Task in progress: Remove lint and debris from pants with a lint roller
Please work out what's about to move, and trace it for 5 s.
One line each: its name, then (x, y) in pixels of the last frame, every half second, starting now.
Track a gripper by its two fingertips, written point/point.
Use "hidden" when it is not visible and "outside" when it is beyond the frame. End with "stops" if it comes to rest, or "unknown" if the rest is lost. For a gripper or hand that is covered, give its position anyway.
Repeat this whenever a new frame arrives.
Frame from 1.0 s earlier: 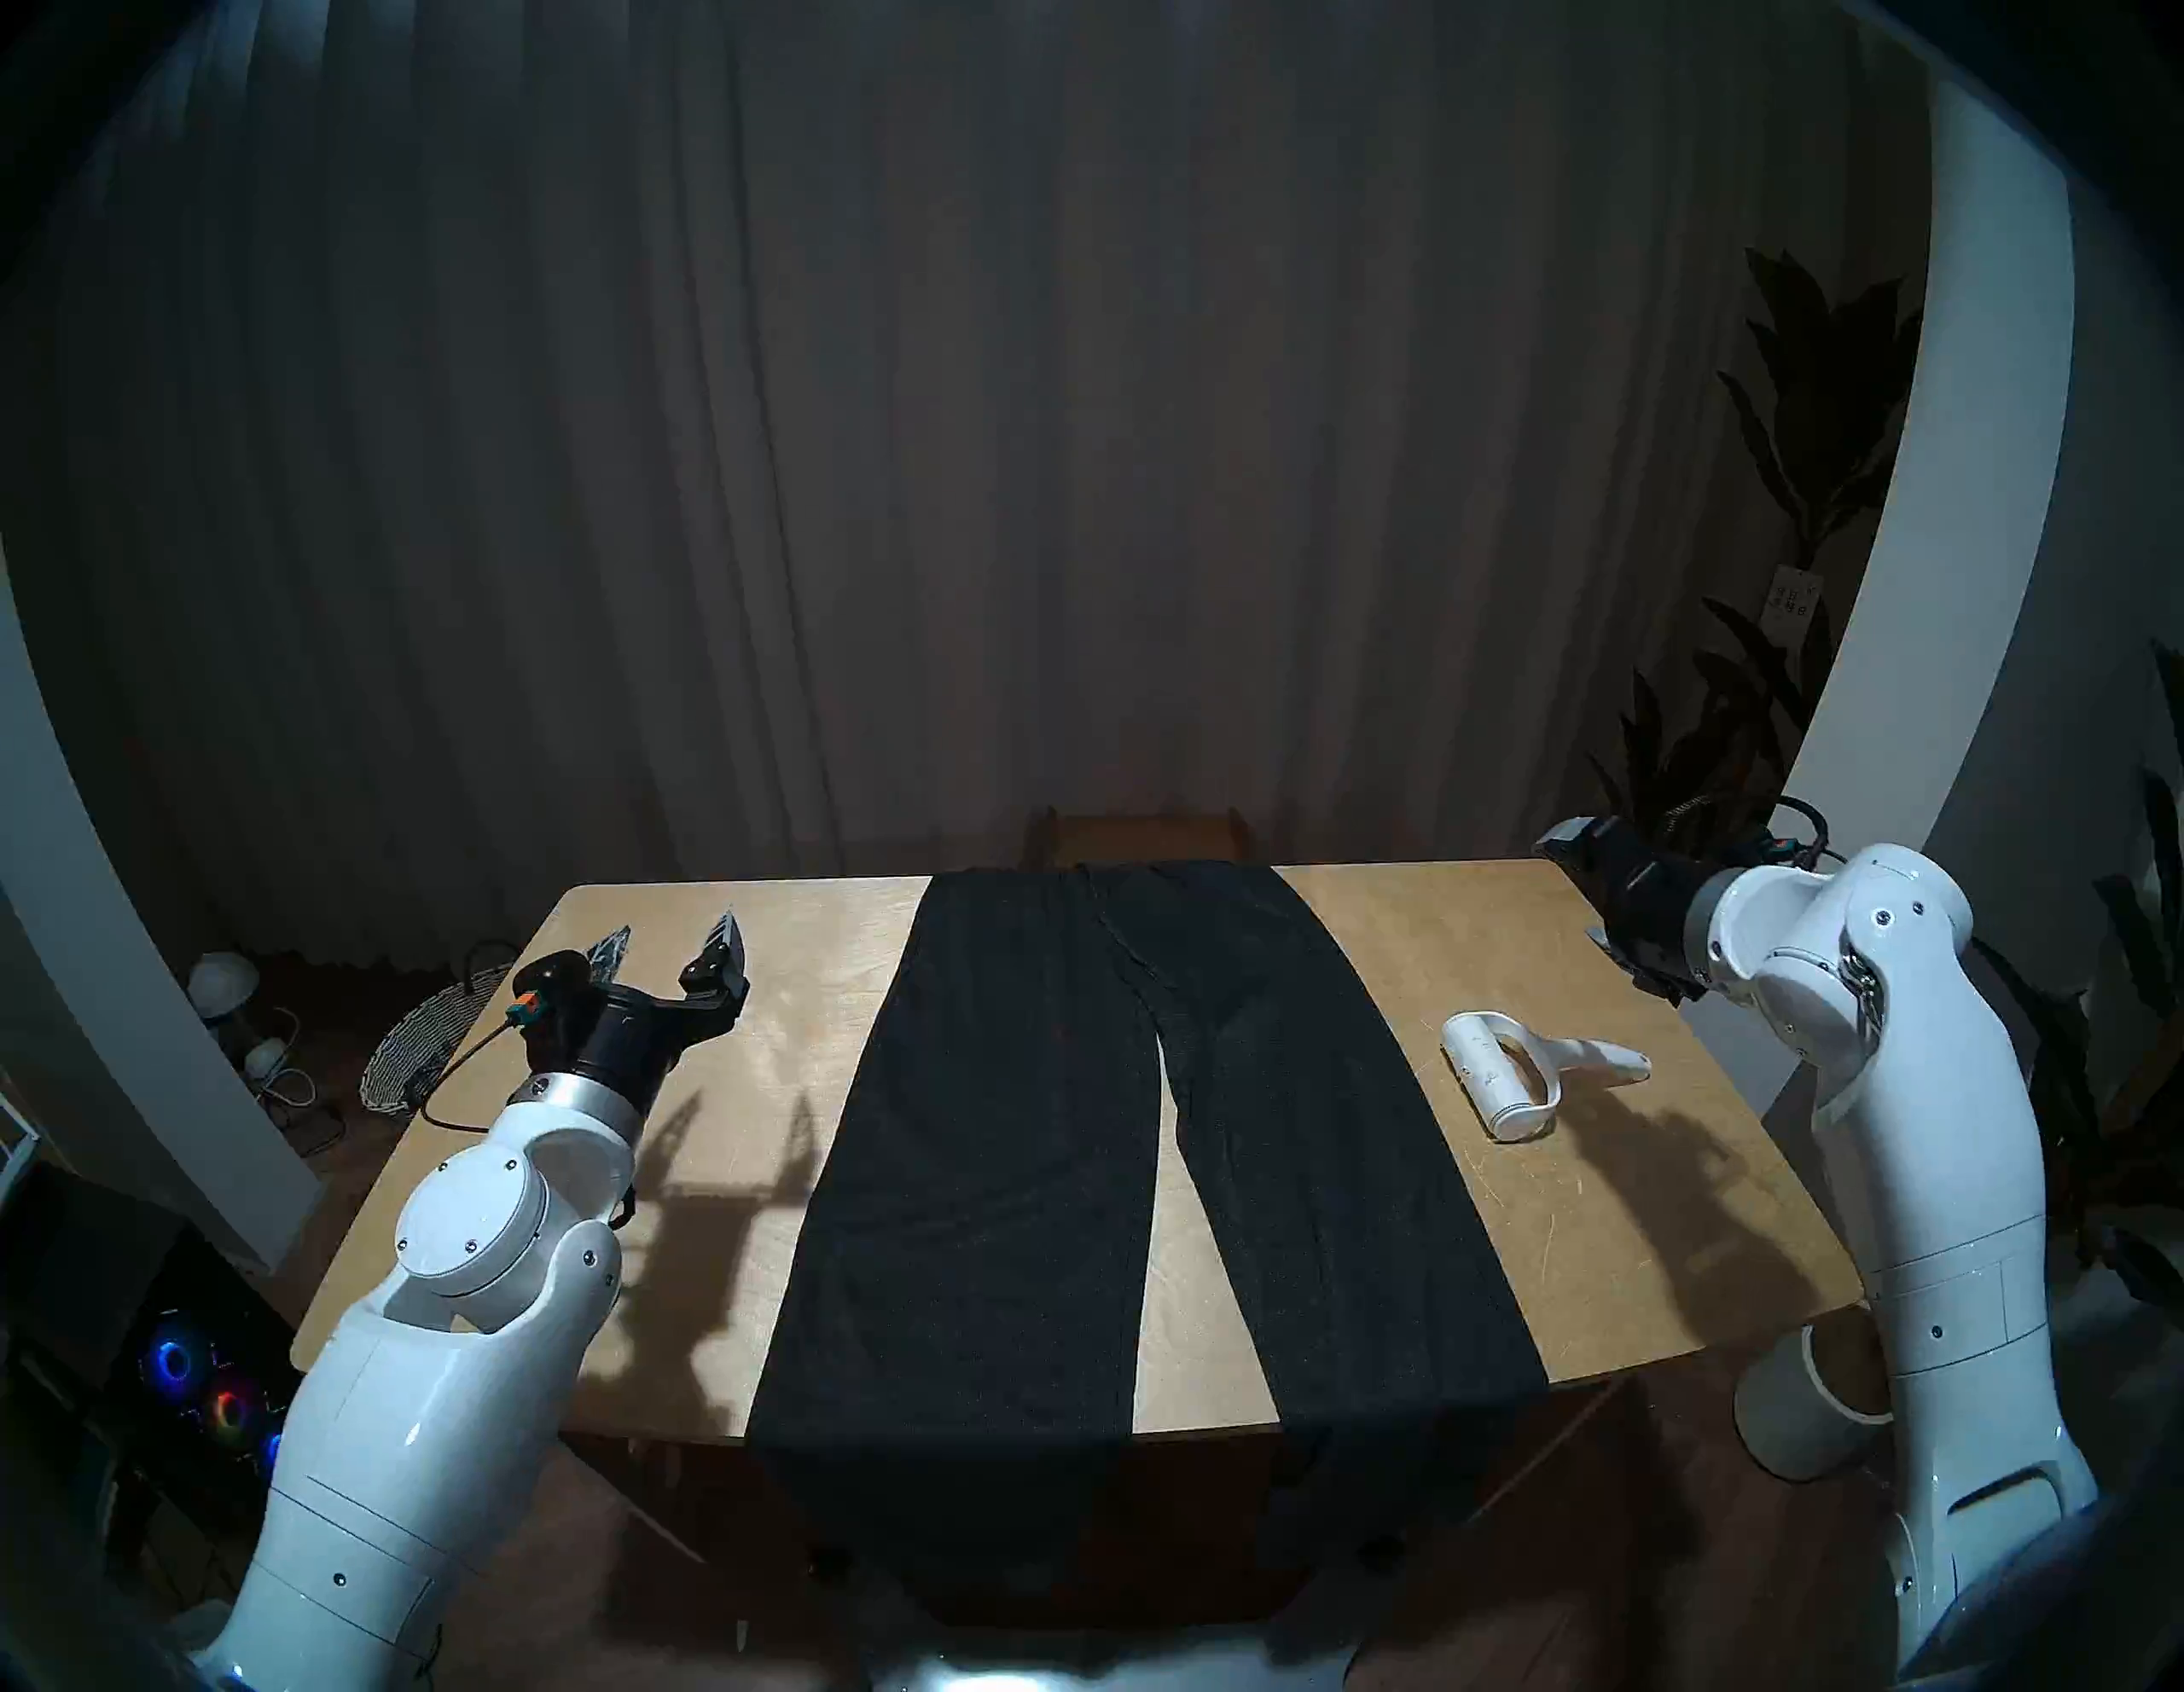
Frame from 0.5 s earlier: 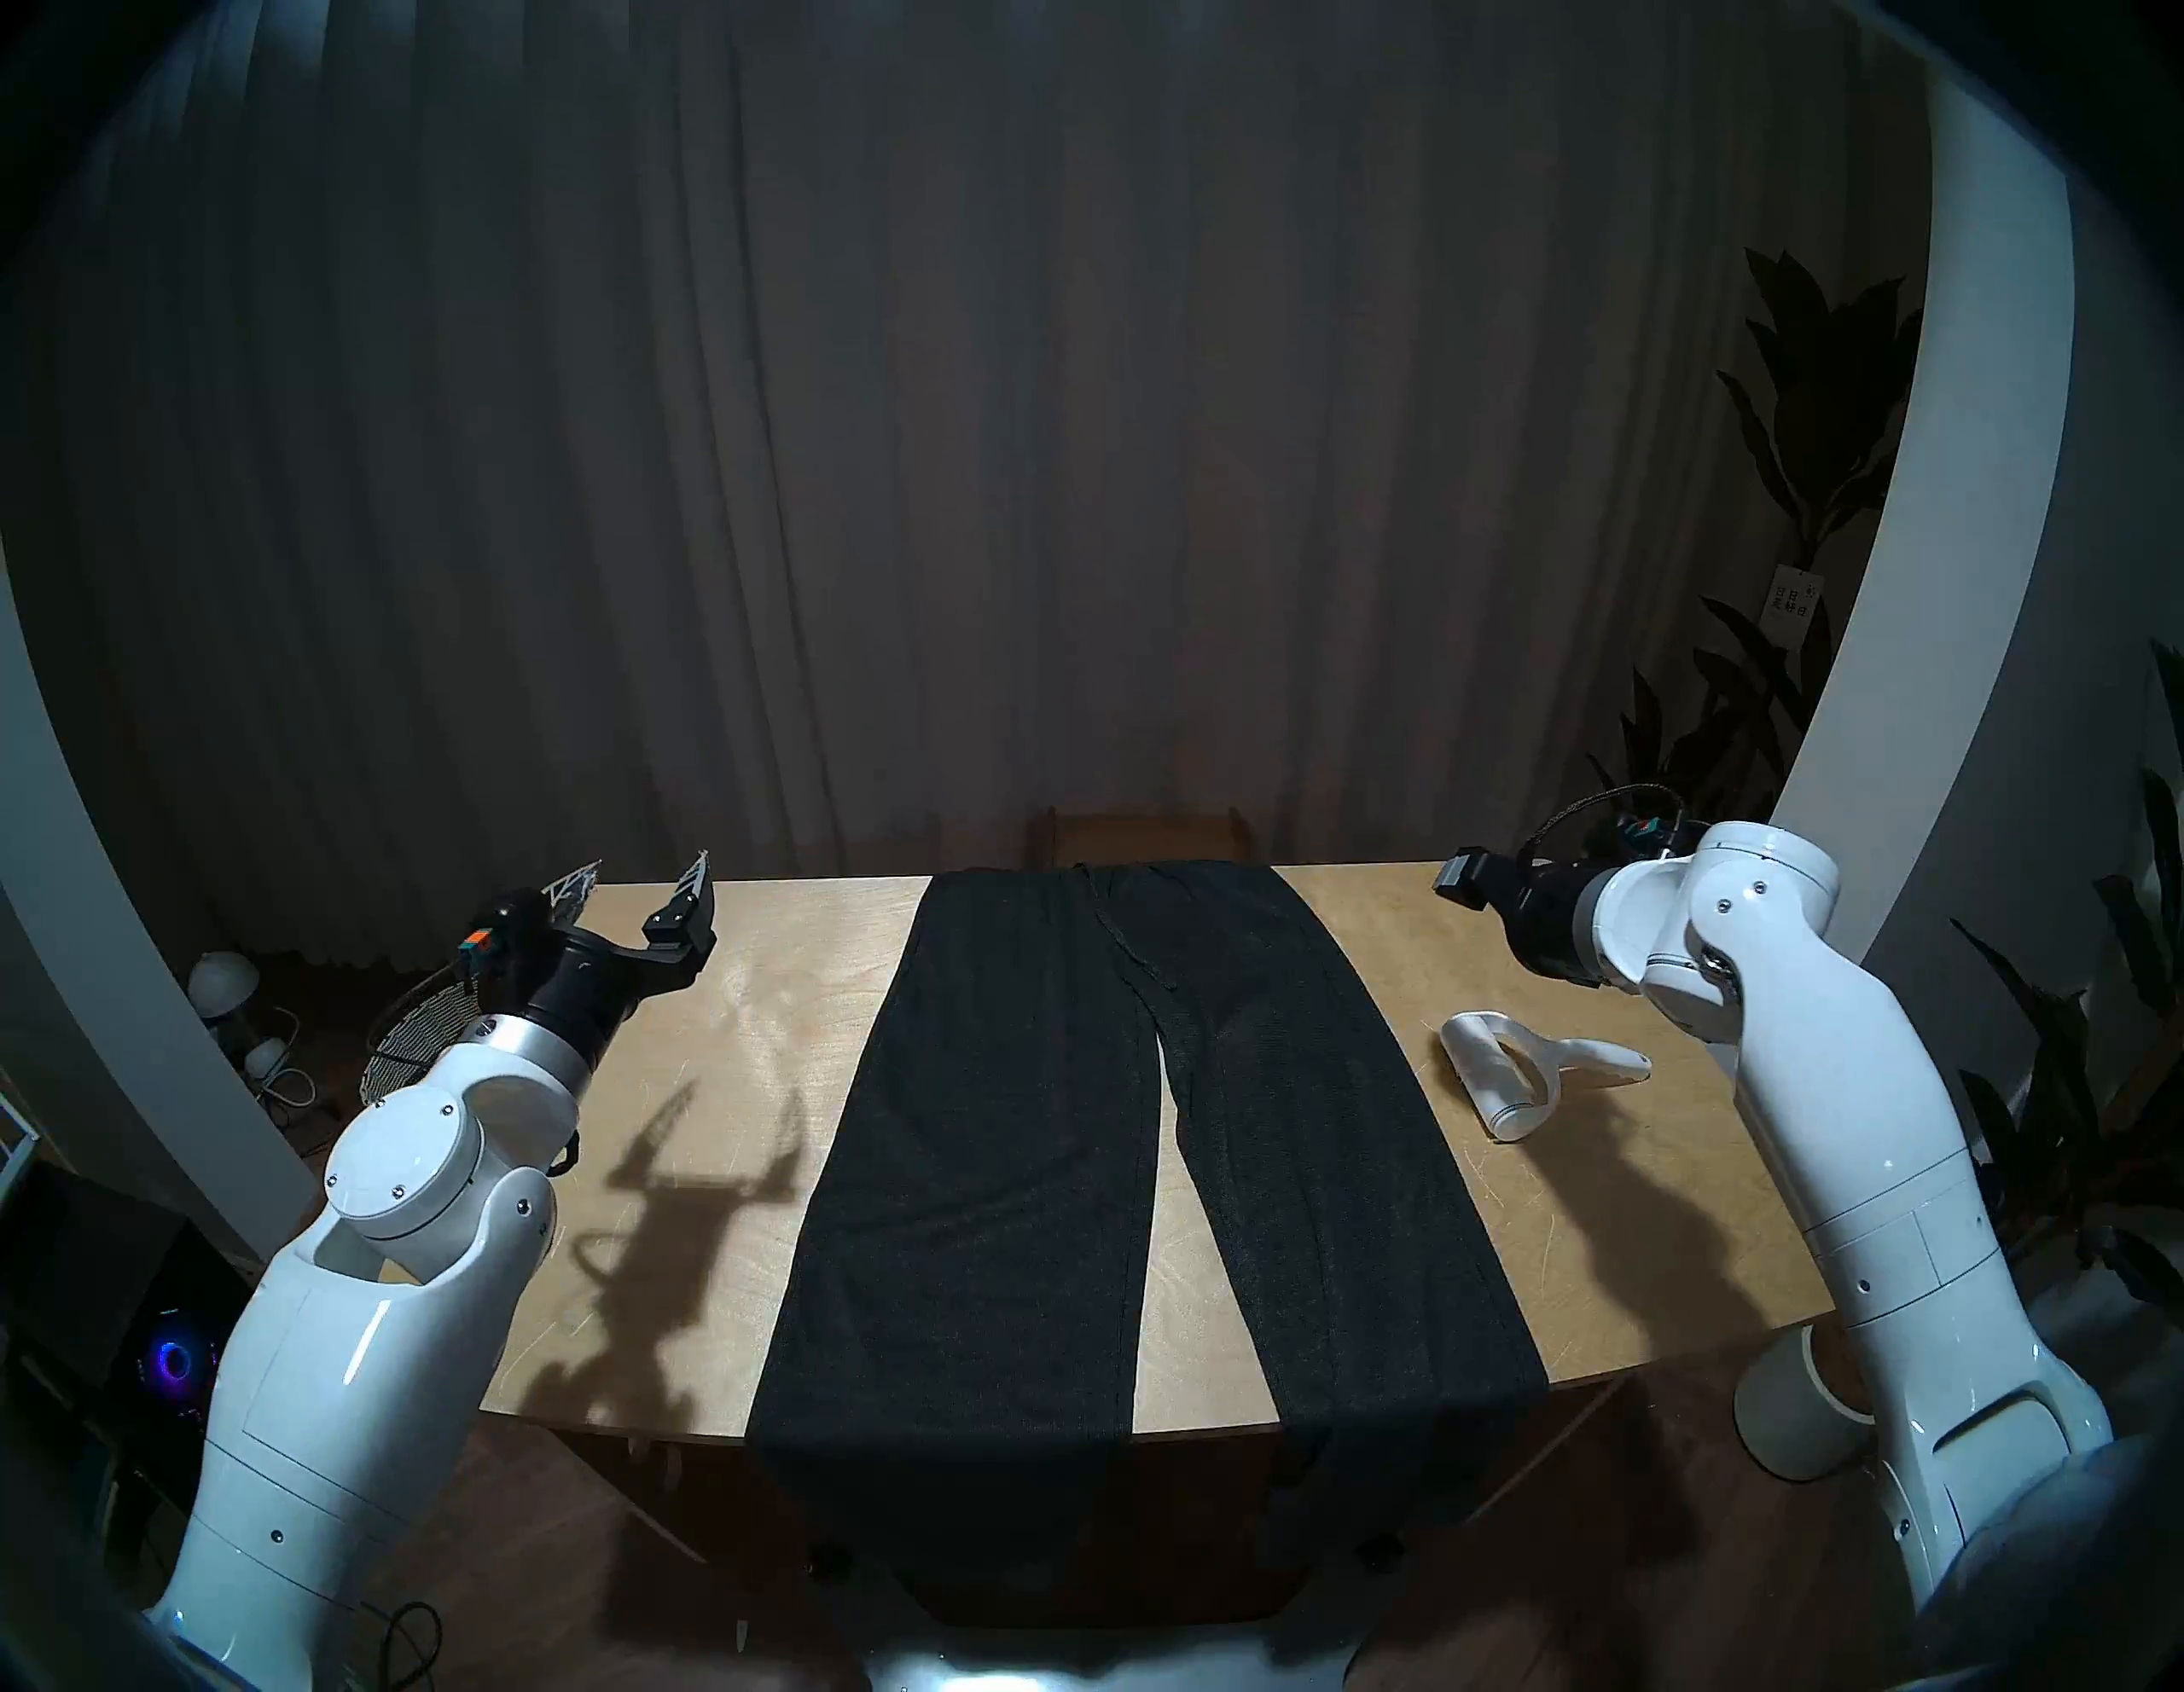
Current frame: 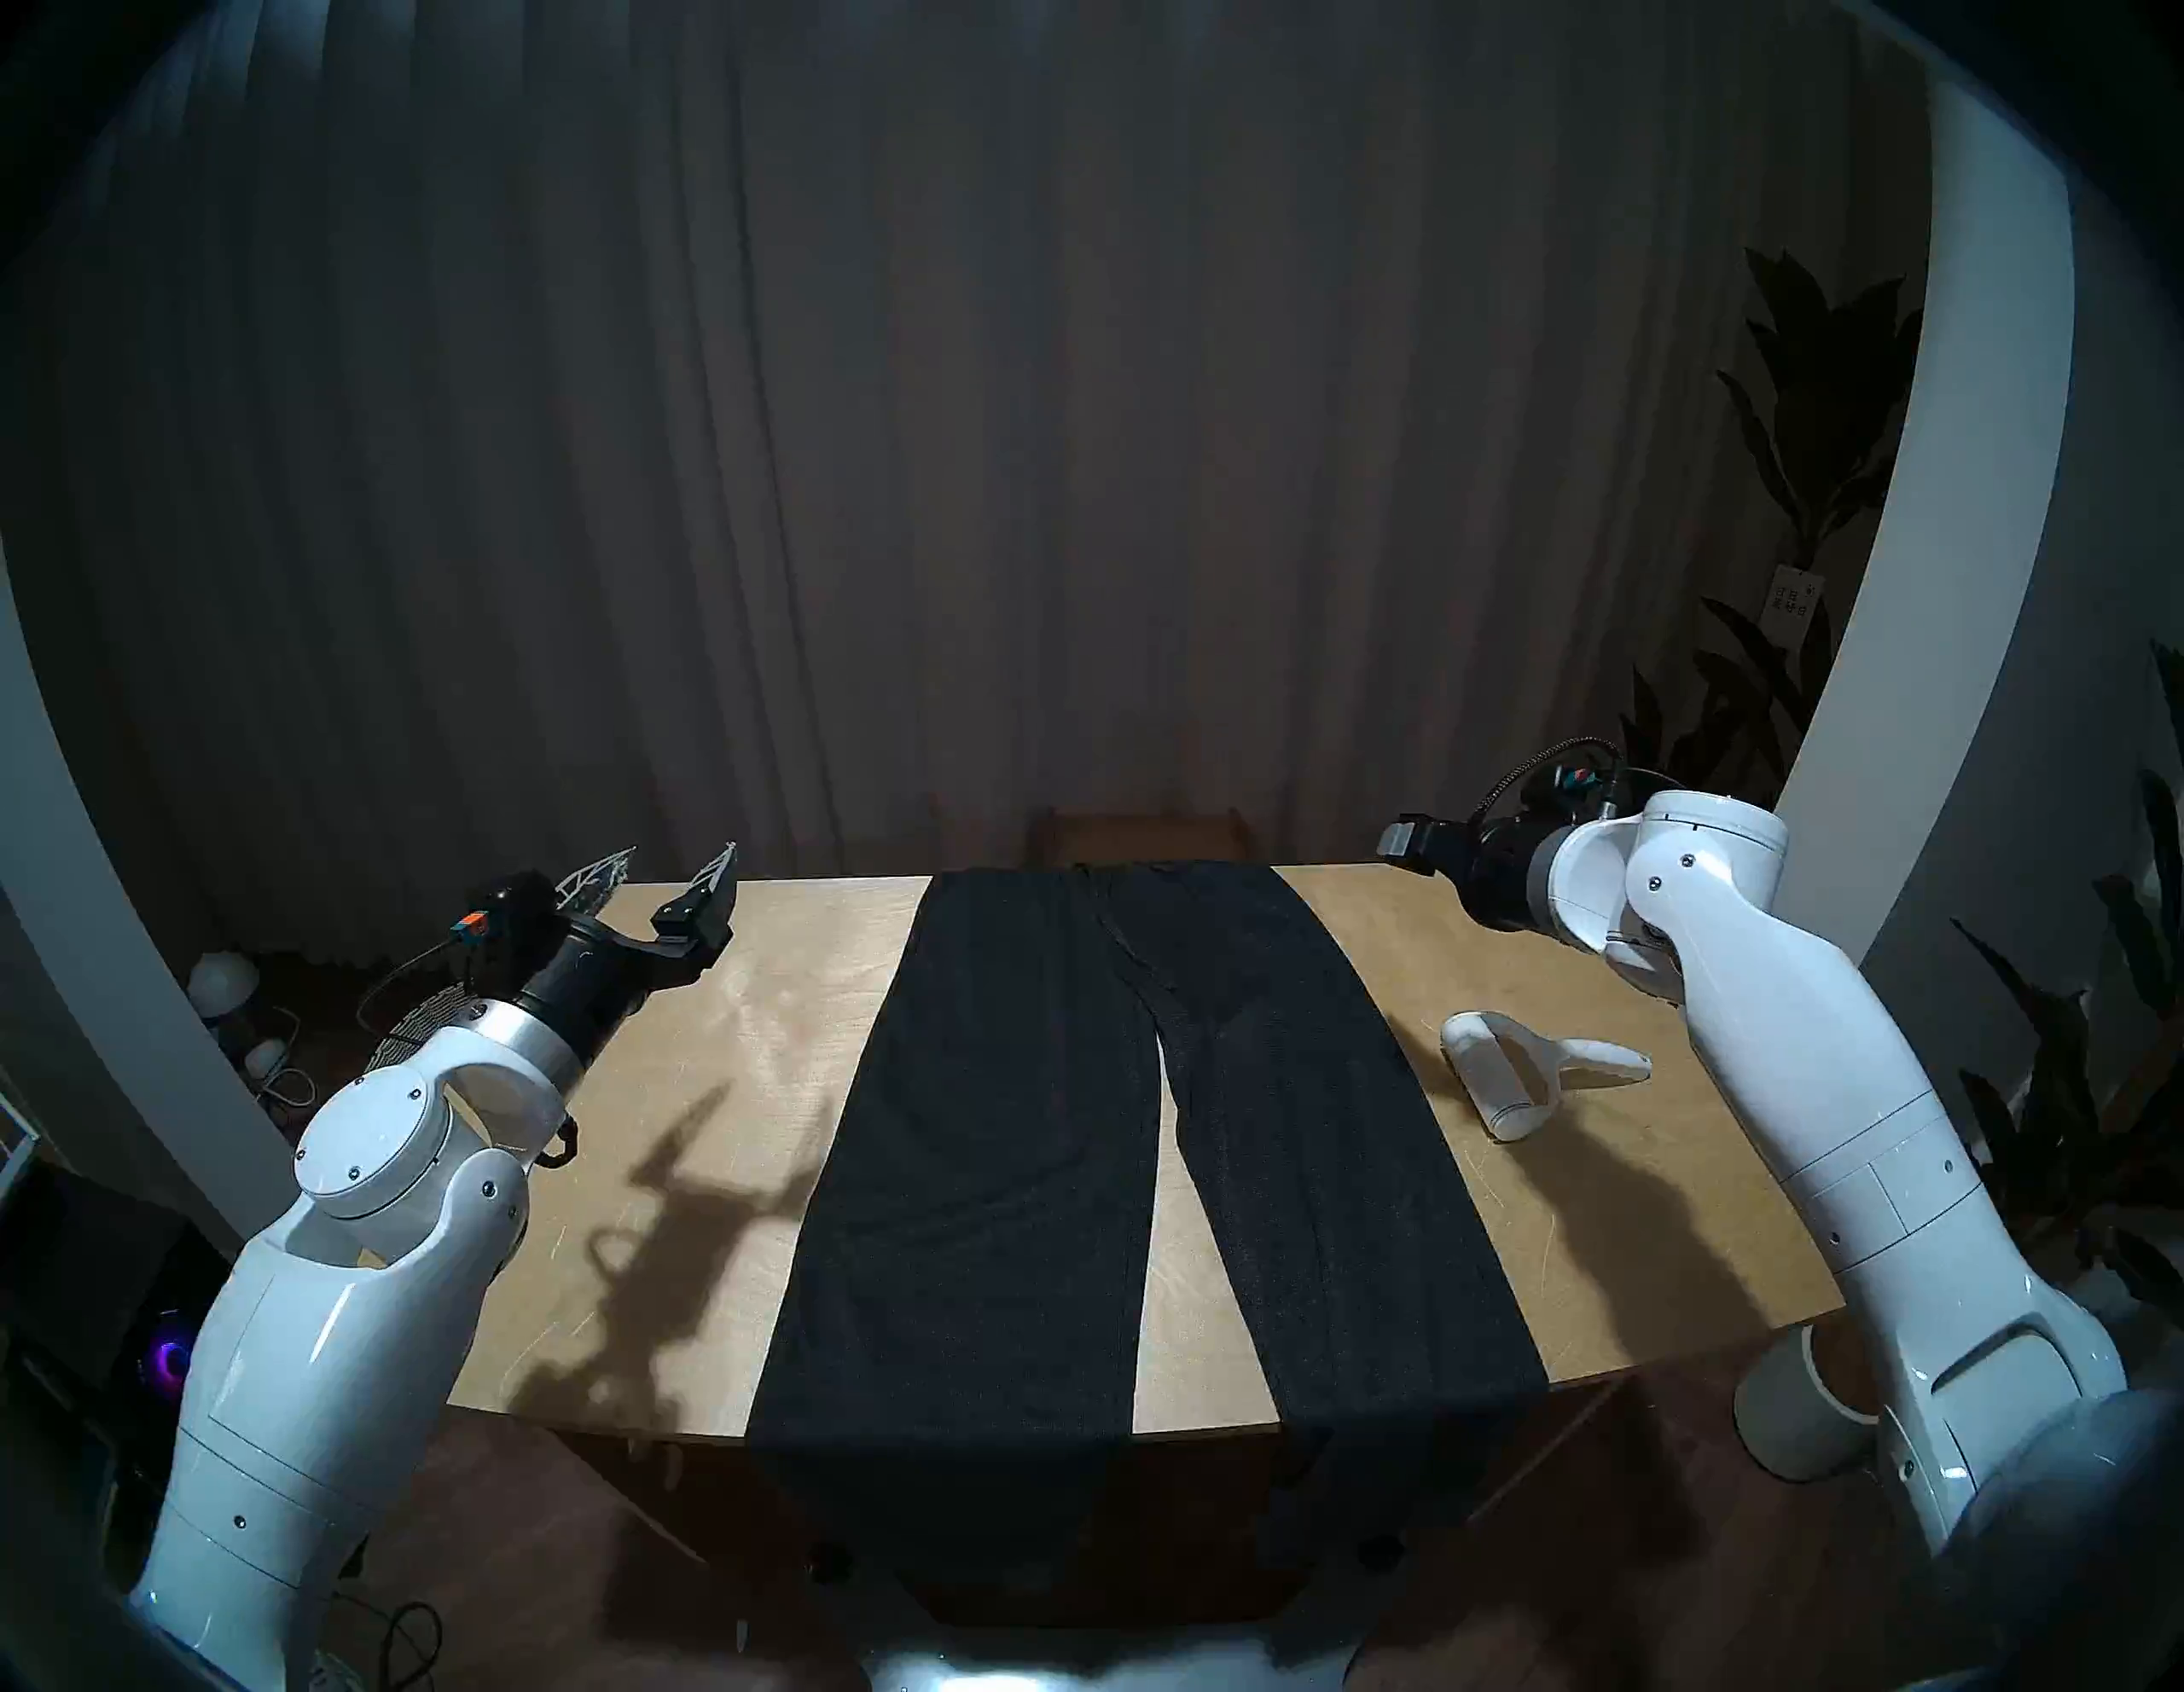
robot's left gripper: (639, 858)/(731, 859) (655, 882)/(745, 870) (681, 893)/(777, 897) (673, 858)/(773, 872) (660, 857)/(758, 870) (656, 863)/(751, 876) (702, 865)/(795, 881) (699, 858)/(793, 870) stops
robot's right gripper: (1452, 876)/(1378, 844) (1439, 841)/(1371, 811) (1485, 873)/(1417, 842) (1491, 848)/(1414, 835) (1468, 798)/(1386, 788) (1470, 812)/(1388, 796) (1494, 858)/(1414, 858) (1499, 803)/(1419, 808) stops

